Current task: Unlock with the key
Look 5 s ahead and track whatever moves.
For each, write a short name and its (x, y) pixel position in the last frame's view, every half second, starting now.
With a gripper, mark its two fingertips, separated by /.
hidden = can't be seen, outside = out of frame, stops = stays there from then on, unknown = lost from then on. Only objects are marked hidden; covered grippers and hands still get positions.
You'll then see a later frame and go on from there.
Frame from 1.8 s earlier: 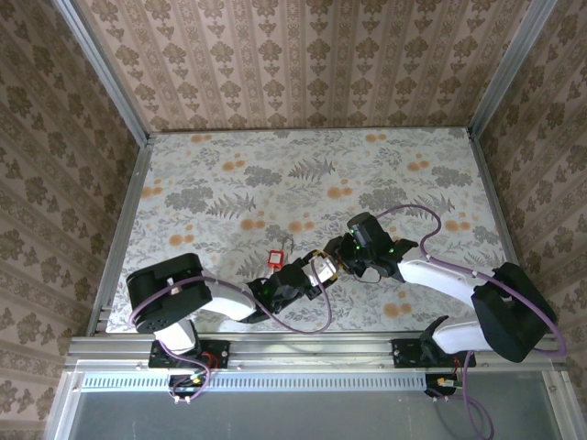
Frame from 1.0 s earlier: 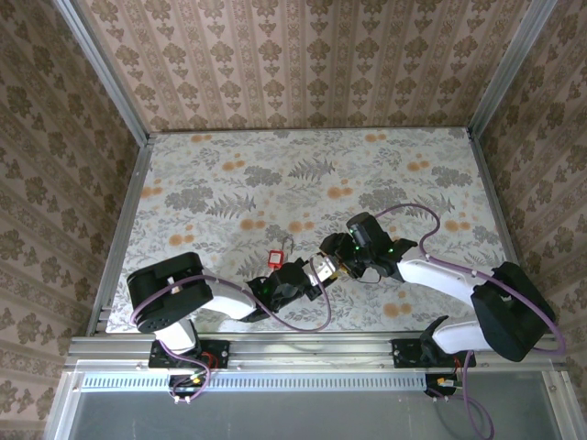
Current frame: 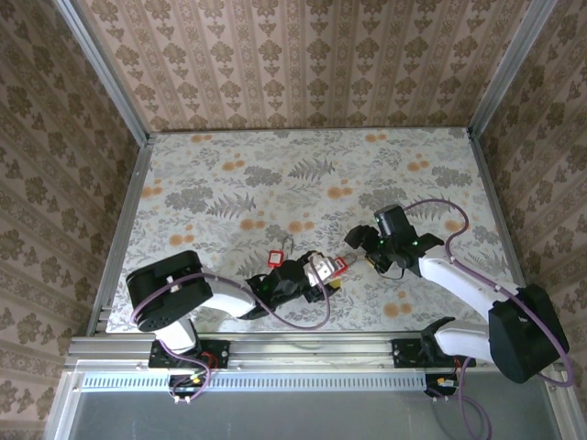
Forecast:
robot's left gripper: (324, 258)/(337, 279) (332, 255)/(344, 275) (335, 258)/(344, 274) (337, 262)/(342, 272) (339, 264)/(344, 276) (338, 264)/(342, 276) (339, 262)/(344, 274) (336, 260)/(341, 272) (333, 265)/(338, 277) stops
robot's right gripper: (349, 241)/(366, 257) (353, 243)/(370, 259) (356, 245)/(373, 261) (357, 246)/(374, 262) (352, 255)/(364, 265) (350, 257)/(359, 265) (352, 254)/(358, 258) (352, 260)/(357, 264) (358, 262)/(359, 262) (360, 254)/(368, 263) (354, 252)/(363, 261)

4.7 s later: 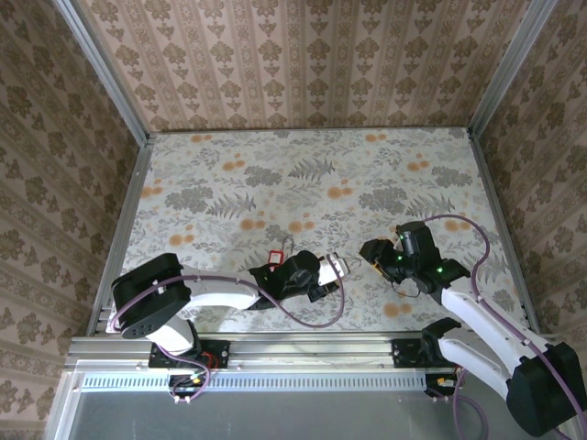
red padlock with key: (343, 269) (343, 269) (343, 269) (341, 268) (335, 263) (330, 263) (326, 264) (321, 266) (320, 266) hidden hidden
robot's left gripper: (333, 267)/(338, 278) (332, 265)/(337, 276) (334, 267)/(339, 278) (334, 270)/(340, 281) (322, 265)/(329, 275) (314, 267)/(322, 276) (309, 265)/(318, 274) (310, 268)/(318, 276) (316, 270)/(324, 278) (324, 269)/(333, 276) (324, 258)/(334, 263)
robot's right gripper: (361, 252)/(372, 262) (347, 253)/(356, 263) (345, 255)/(355, 264) (339, 243)/(348, 252) (333, 238)/(343, 248) (326, 239)/(337, 248) (321, 242)/(333, 253) (313, 245)/(324, 256) (311, 243)/(322, 254) (338, 238)/(353, 248) (367, 229)/(384, 241)

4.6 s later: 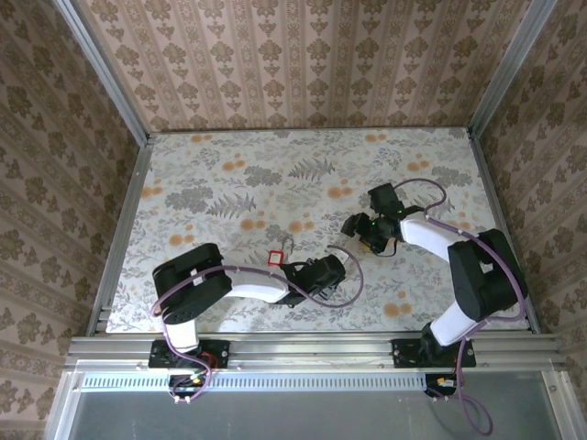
red padlock with key: hidden hidden (325, 252) (325, 250) (325, 248) (325, 248) (325, 248) (325, 249) hidden (328, 250) (344, 254)
robot's left gripper: (324, 268)/(333, 275) (322, 252)/(332, 256) (309, 247)/(332, 251) (281, 211)/(314, 215) (314, 238)/(335, 248) (321, 243)/(336, 254) (319, 243)/(336, 257) (318, 242)/(335, 254) (325, 248)/(334, 254) (328, 254)/(337, 258) (339, 257)/(345, 258)
robot's right gripper: (345, 233)/(360, 244) (372, 233)/(389, 245) (381, 243)/(401, 257) (379, 246)/(402, 262) (376, 247)/(400, 263) (375, 252)/(398, 268) (375, 252)/(398, 267) (375, 253)/(398, 268) (375, 253)/(397, 269) (370, 248)/(392, 263) (350, 252)/(369, 261)

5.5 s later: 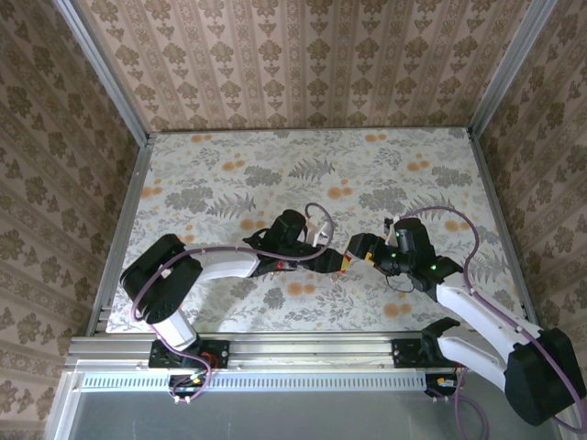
red padlock with key: (347, 259) (346, 265) (345, 271) (347, 273) (353, 275) (348, 273) (337, 271) (337, 271) (337, 272) (334, 271) (330, 264)
robot's left gripper: (340, 263)/(346, 265) (340, 268)/(346, 270) (338, 272)/(344, 274) (336, 272)/(345, 276) (307, 245)/(325, 257) (287, 254)/(307, 267) (279, 253)/(300, 267) (286, 261)/(309, 275) (263, 237)/(292, 245) (236, 238)/(267, 245) (227, 242)/(259, 248)
robot's right gripper: (349, 245)/(366, 256) (339, 248)/(352, 258) (336, 259)/(344, 267) (338, 265)/(343, 268) (356, 270)/(362, 271) (343, 264)/(351, 264) (319, 259)/(338, 260) (337, 257)/(366, 261) (327, 272)/(342, 271) (330, 270)/(337, 268) (329, 261)/(334, 259)

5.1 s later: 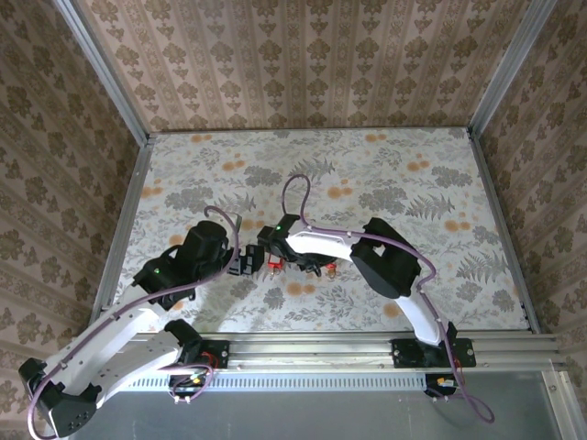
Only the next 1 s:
robot's left gripper: (228, 243)/(259, 250) (222, 244)/(255, 249) (179, 221)/(213, 219)
robot's right gripper: (326, 259)/(333, 256) (310, 253)/(338, 246) (402, 233)/(436, 238)

